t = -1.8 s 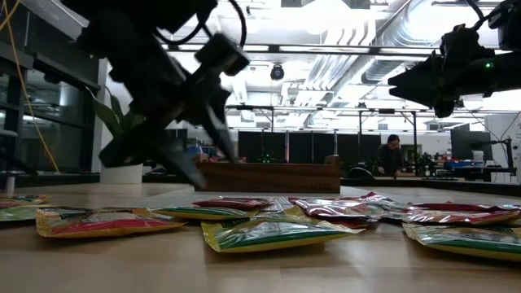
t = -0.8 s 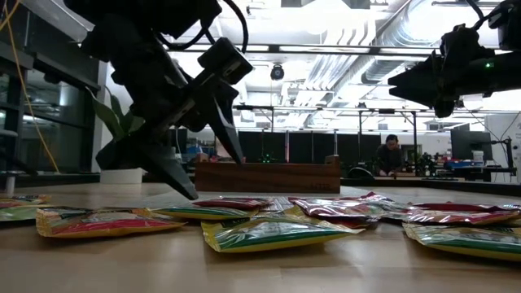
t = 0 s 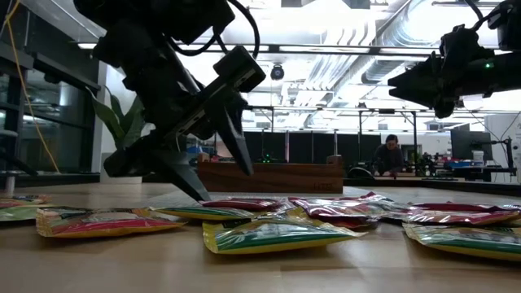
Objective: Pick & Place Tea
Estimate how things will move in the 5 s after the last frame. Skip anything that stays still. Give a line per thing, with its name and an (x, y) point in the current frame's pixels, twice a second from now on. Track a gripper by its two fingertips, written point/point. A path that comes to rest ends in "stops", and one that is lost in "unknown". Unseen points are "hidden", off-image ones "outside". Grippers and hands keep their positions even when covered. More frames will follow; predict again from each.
dark red tea packet: (239, 204) (239, 204) (247, 204) (253, 198) (255, 196) (253, 201) stops
robot's left gripper: (209, 196)/(246, 168) (212, 194)/(224, 186) (220, 190)/(220, 190) (229, 168)/(229, 168) (229, 140)/(229, 140) (246, 138)/(255, 132) (271, 160)/(313, 133) (264, 160)/(307, 133) (230, 141)/(271, 129) (244, 160)/(288, 155) (252, 158)/(296, 152)

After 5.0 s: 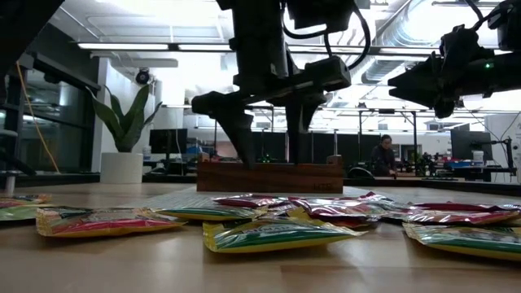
dark red tea packet: (253, 201) (253, 201) (253, 201) (250, 196) (242, 169) (232, 138) (225, 116) (224, 132) (225, 147) (225, 154) (225, 157)
robot's left gripper: (252, 158)/(296, 152) (249, 184)/(293, 181) (247, 206)/(284, 207) (260, 208)/(262, 209) (250, 179)/(250, 179) (249, 130)/(249, 130) (232, 96)/(232, 96) (235, 118)/(235, 118) (235, 131)/(235, 131) (232, 138)/(232, 138) (233, 142)/(234, 142)

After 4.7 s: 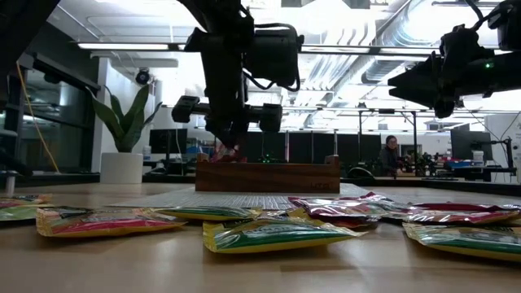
robot's left gripper: (233, 140)/(233, 140) (232, 142)/(235, 142) (227, 141)/(239, 142) (224, 139)/(243, 141) (239, 122)/(259, 125) (267, 85)/(286, 83) (312, 42)/(328, 27) (266, 44)/(276, 23) (192, 49)/(196, 25) (173, 36)/(172, 10) (171, 41)/(169, 15)
robot's right gripper: (388, 84)/(389, 93) (388, 84)/(389, 93) (388, 84)/(389, 93) (388, 84)/(389, 93) (388, 84)/(389, 93) (388, 84)/(389, 93) (388, 84)/(389, 93) (388, 84)/(389, 93) (388, 84)/(389, 93) (388, 72)/(388, 86) (391, 56)/(388, 74)

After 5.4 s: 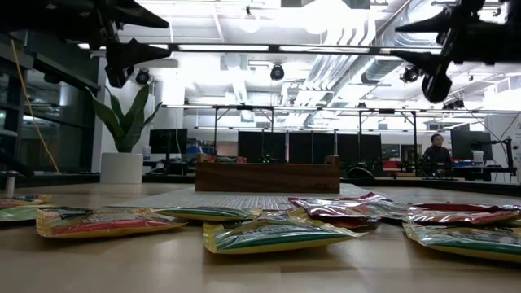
robot's right gripper: (394, 28)/(389, 48) (377, 53)/(382, 71) (388, 92)/(400, 111) (389, 133)/(405, 154) (381, 164)/(399, 193) (379, 170)/(395, 198) (371, 167)/(389, 194) (367, 165)/(384, 192) (361, 159)/(380, 188) (352, 143)/(371, 173) (361, 183)/(383, 208)

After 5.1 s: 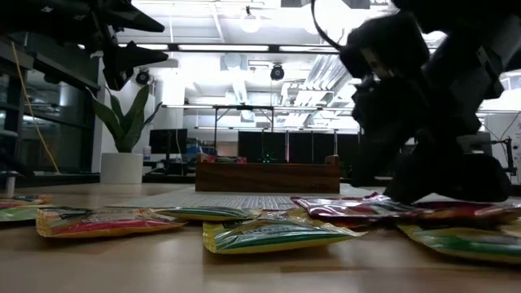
red fruit tea packet: (352, 208) (357, 185) (363, 162) (363, 151) (341, 179) (318, 198) (312, 204) (314, 205) (314, 205) stops
red and orange tea packet: (347, 218) (344, 202) (342, 186) (346, 175) (344, 177) (339, 185) (335, 200) (334, 207) stops
green and yellow tea packet: (277, 234) (258, 237) (238, 239) (236, 239) (236, 239) (233, 239) (231, 238) (230, 238) (226, 239) (218, 239) (199, 240)
green and yellow tea packet: (207, 213) (200, 214) (193, 214) stops
red and orange tea packet: (454, 214) (439, 216) (423, 217) (416, 217) (415, 216) (398, 216) (391, 216) stops
robot's right gripper: (354, 192)/(377, 219) (341, 206)/(355, 221) (356, 150)/(356, 150) (361, 130)/(361, 130) (356, 122)/(362, 133) (359, 123)/(368, 141) (354, 140)/(361, 154) (353, 145)/(361, 160) (316, 120)/(334, 159) (309, 163)/(334, 212) (331, 193)/(333, 195)

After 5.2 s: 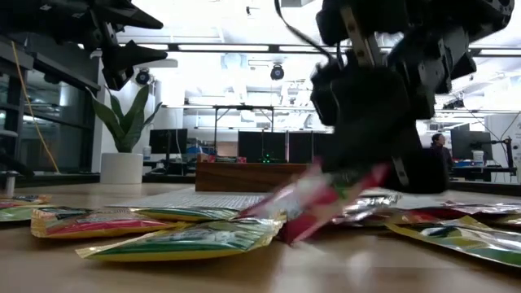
red fruit tea packet: (313, 199) (296, 81) (294, 39) (268, 72) (238, 107) (225, 126) (227, 140) (232, 152) (230, 153) (228, 156) (228, 157)
green and yellow tea packet: (189, 241) (177, 246) stops
robot's left gripper: (165, 43)/(160, 15) (164, 42)/(159, 13) (164, 42)/(159, 13) (164, 44)/(159, 15) (151, 53)/(143, 22) (146, 52)/(136, 20) (145, 51)/(134, 19) (143, 54)/(132, 22) stops
robot's right gripper: (324, 161)/(324, 162) (309, 64)/(310, 64) (299, 26)/(299, 26) (268, 59)/(268, 59) (241, 95)/(241, 95) (229, 111)/(229, 111) (232, 129)/(232, 129) (232, 142)/(232, 142) (231, 141)/(231, 141) (226, 139)/(226, 142) (223, 132)/(226, 135)

